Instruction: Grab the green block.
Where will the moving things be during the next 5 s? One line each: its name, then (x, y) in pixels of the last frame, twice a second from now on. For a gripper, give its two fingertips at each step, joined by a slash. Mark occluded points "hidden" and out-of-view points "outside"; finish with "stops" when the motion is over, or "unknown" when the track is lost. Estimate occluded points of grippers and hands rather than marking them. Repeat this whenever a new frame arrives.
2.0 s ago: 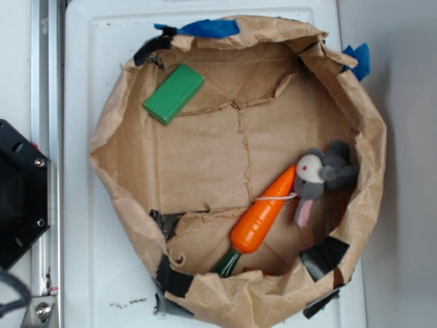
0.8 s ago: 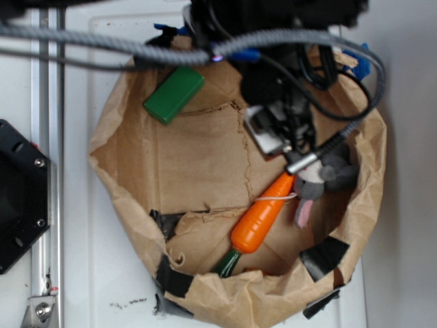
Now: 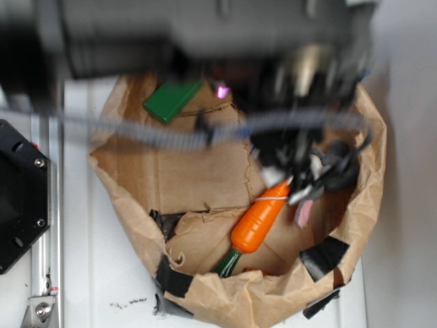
gray plush bunny: (323, 176) (323, 176) (322, 176) (320, 176) (320, 174) (319, 173) (318, 172) (316, 172) (311, 167) stops
robot's right gripper: (230, 91)/(273, 161) (196, 148)/(234, 205) (184, 96)/(220, 149) (183, 76)/(215, 131) (178, 83)/(205, 138) (165, 69)/(198, 122) (163, 67)/(197, 118) (160, 71)/(198, 117) (175, 85)/(208, 130) (176, 85)/(208, 131) (169, 78)/(208, 120)

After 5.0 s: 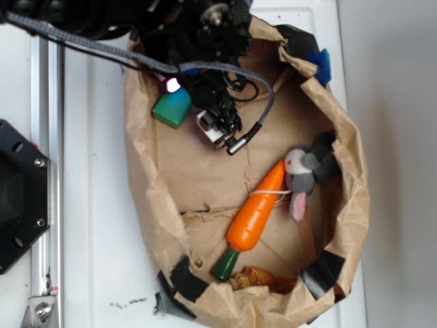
green block: (180, 97) (180, 97) (180, 97) (182, 99) (184, 102) hidden hidden (199, 104) hidden (195, 106) (195, 106)
gray plush bunny: (311, 167) (306, 171) (300, 173) (300, 171) (303, 165) (304, 164) stops
robot's right gripper: (169, 78)/(208, 120) (161, 73)/(206, 113) (157, 74)/(204, 110) (164, 78)/(206, 113) (172, 83)/(201, 108) (175, 83)/(201, 110) (244, 110)/(249, 132) (244, 143)/(242, 164) (211, 119)/(220, 158) (176, 100)/(212, 156) (176, 85)/(212, 139)

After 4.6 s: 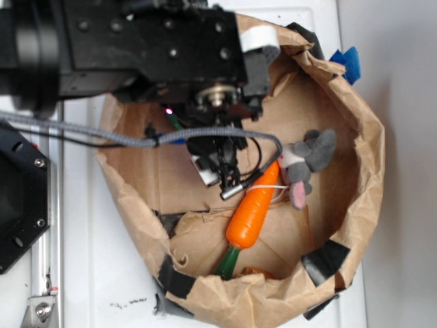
green block: (195, 106) (195, 106) (195, 106) (196, 107) (197, 110) (199, 114) (199, 116) (203, 120) (230, 127) (243, 159) (211, 134)
robot's right gripper: (175, 97)/(211, 153) (179, 82)/(214, 136) (180, 60)/(208, 113) (179, 58)/(208, 111) (188, 73)/(214, 123) (203, 87)/(225, 138) (204, 90)/(223, 134) (200, 95)/(216, 132) (239, 92)/(245, 139) (266, 138)/(252, 195) (244, 130)/(235, 189)

